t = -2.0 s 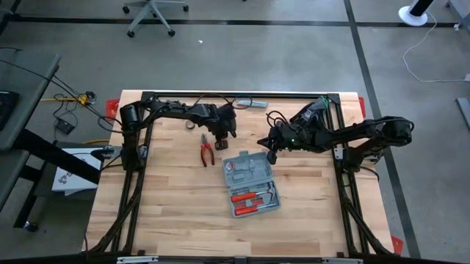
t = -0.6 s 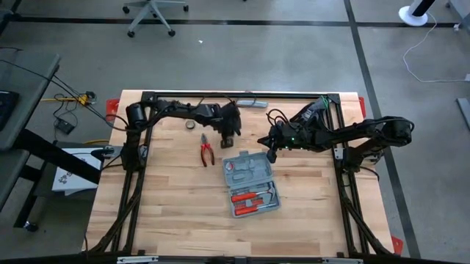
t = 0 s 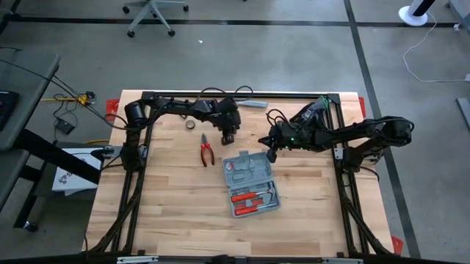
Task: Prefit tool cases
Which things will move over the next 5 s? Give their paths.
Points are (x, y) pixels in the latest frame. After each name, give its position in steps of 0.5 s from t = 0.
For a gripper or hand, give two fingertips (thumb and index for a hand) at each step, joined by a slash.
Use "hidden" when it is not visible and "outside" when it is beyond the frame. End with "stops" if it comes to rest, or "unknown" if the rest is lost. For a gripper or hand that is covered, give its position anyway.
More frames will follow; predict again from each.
hex key set in red holder: (226, 139) (229, 133) (231, 131) (234, 133) (235, 134) stops
robot's left gripper: (235, 132)/(235, 132) (231, 123)/(232, 124) (228, 123)/(228, 124) (229, 132)/(229, 133) (231, 133)/(231, 134) (231, 133)/(232, 134) (234, 134)/(234, 135) (229, 126)/(231, 129) (231, 127)/(233, 130) (232, 131)/(234, 133) (234, 134)/(236, 135)
robot's right gripper: (258, 141)/(258, 141) (259, 141)/(259, 141) (249, 139)/(249, 139) (238, 140)/(238, 140) (237, 139)/(237, 139) (238, 136)/(238, 136) stops

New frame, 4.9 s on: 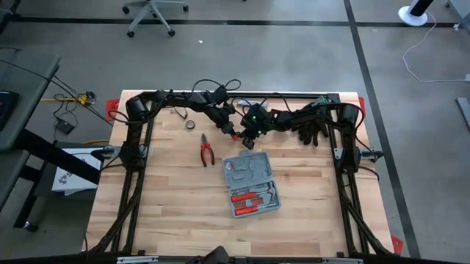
robot's left gripper: (235, 133)/(236, 135) (234, 135)/(235, 136) (230, 136)/(232, 137) (232, 136)/(234, 136) (233, 136)/(235, 137) (234, 136)/(234, 136) (233, 137)/(235, 138) (228, 140)/(232, 141) (235, 147)/(239, 147) stops

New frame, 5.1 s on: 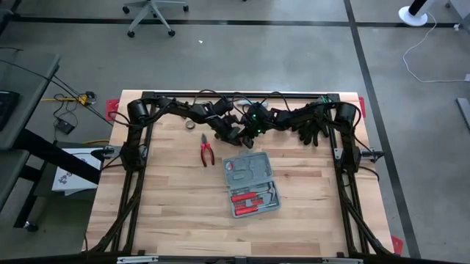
robot's right gripper: (240, 140)/(240, 140) (239, 140)/(239, 140) (239, 141)/(239, 141) (240, 142)/(240, 142) (239, 142)/(239, 142) (239, 140)/(239, 140) (249, 139)/(249, 139) (249, 142)/(249, 142) (251, 147)/(251, 147) (251, 153)/(251, 153) (250, 151)/(250, 151)

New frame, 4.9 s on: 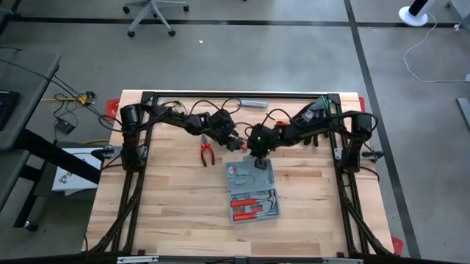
robot's left gripper: (235, 148)/(238, 150) (237, 141)/(241, 144) (244, 134)/(248, 137) (233, 139)/(237, 142) (236, 138)/(241, 140) stops
robot's right gripper: (250, 156)/(250, 156) (252, 140)/(252, 140) (254, 142)/(254, 142) (249, 146)/(249, 146) (249, 147)/(249, 147) (249, 146)/(249, 146) stops

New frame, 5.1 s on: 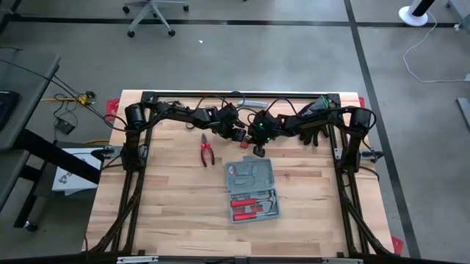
human hand: outside outside (200, 263)/(191, 257) (202, 263)/(192, 251) (202, 263)/(193, 247) (202, 263)/(192, 248) outside outside outside outside outside

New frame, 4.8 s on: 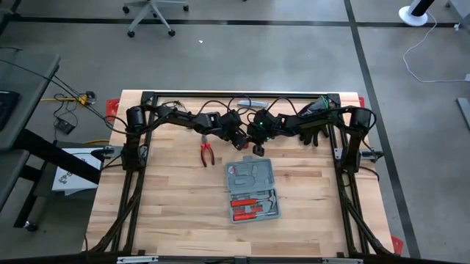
robot's left gripper: (238, 136)/(242, 140) (239, 139)/(243, 143) (236, 144)/(239, 147) (236, 142)/(239, 144) (236, 144)/(240, 147) stops

